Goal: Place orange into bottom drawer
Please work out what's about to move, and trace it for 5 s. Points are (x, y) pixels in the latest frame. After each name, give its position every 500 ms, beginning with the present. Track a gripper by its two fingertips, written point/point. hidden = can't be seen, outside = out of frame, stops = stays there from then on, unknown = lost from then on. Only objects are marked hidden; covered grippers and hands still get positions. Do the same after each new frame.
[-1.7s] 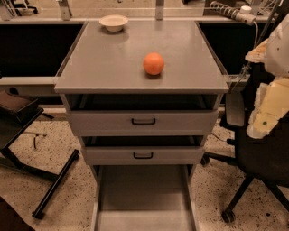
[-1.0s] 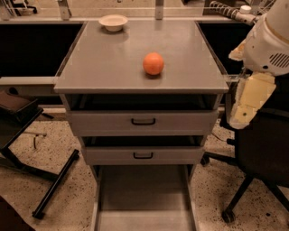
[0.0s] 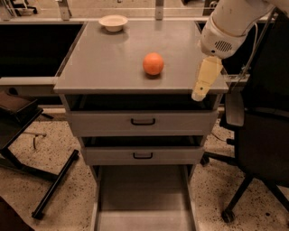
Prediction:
robot gripper: (197, 98)/(200, 45) (185, 91)/(191, 43) (168, 83)/(174, 42) (151, 78)/(156, 41) (140, 76)/(142, 42) (145, 76)/(147, 42) (153, 73)/(156, 40) (151, 74)/(154, 41) (148, 78)/(150, 45) (147, 80)/(149, 47) (149, 80)/(151, 47)

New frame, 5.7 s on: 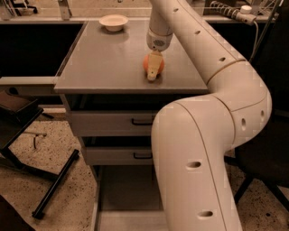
orange: (154, 64) (154, 62) (167, 55) (181, 49) (178, 67) (166, 93) (159, 101) (157, 126) (158, 168) (156, 182) (152, 191)
robot gripper: (151, 79)/(154, 47) (152, 75)/(154, 54) (163, 67)/(166, 51) (175, 65)/(177, 45) (172, 84)/(173, 63) (159, 111)/(160, 88) (154, 118)/(154, 95) (151, 142)/(152, 121) (151, 182)/(152, 165) (149, 195)/(150, 179) (145, 201)/(147, 186)

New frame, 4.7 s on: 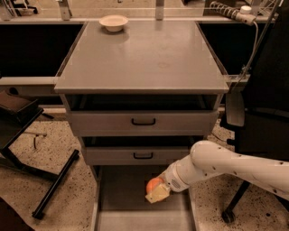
orange: (155, 187) (151, 193) (144, 199) (141, 200) (140, 200) (139, 199) (138, 198) (139, 198) stops
robot gripper: (149, 199)/(150, 183) (143, 202)/(145, 188) (135, 205)/(138, 194) (132, 204)/(135, 194) (131, 202)/(135, 194) (130, 200)/(135, 193) (130, 199)/(135, 192) (131, 198)/(135, 194) (132, 197)/(135, 196) stops

